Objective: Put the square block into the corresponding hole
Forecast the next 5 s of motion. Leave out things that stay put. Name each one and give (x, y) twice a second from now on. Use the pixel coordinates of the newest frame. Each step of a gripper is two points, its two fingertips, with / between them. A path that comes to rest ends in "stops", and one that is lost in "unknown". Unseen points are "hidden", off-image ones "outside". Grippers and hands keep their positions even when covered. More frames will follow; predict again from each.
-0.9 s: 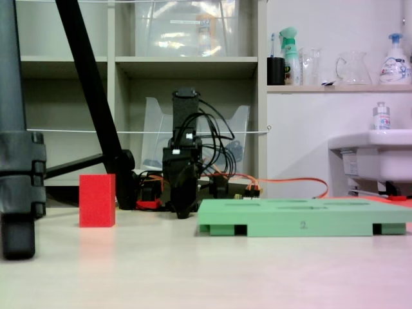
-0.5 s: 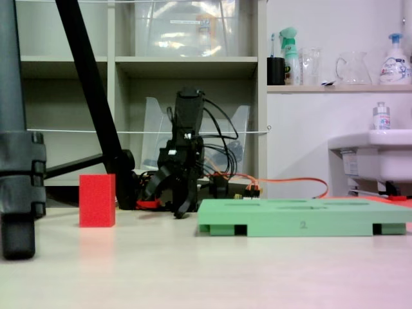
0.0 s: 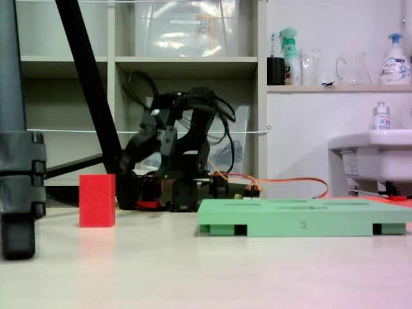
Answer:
red square block: (97, 200) (97, 200) (97, 200) (104, 198) (109, 187) (193, 178) (246, 175) (248, 180) (247, 190) (244, 198) (242, 200)
gripper: (125, 180)/(149, 184) (88, 157)/(131, 159) (70, 184)/(116, 184) (89, 205)/(118, 204) (96, 186)/(123, 186) (202, 152)/(228, 150) (231, 182)/(257, 180) (233, 183)/(258, 181) (231, 197)/(257, 196) (214, 196)/(258, 195) (182, 100)/(223, 96)

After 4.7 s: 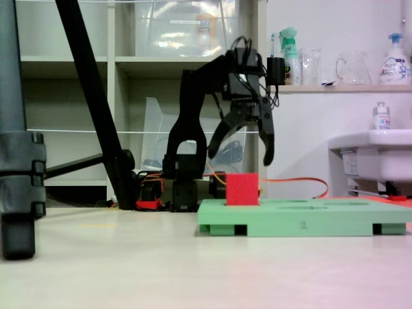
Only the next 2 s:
gripper: (215, 162)/(258, 159) (155, 91)/(191, 102) (160, 147)/(173, 169) (175, 205)/(181, 223) (175, 205)/(181, 223)

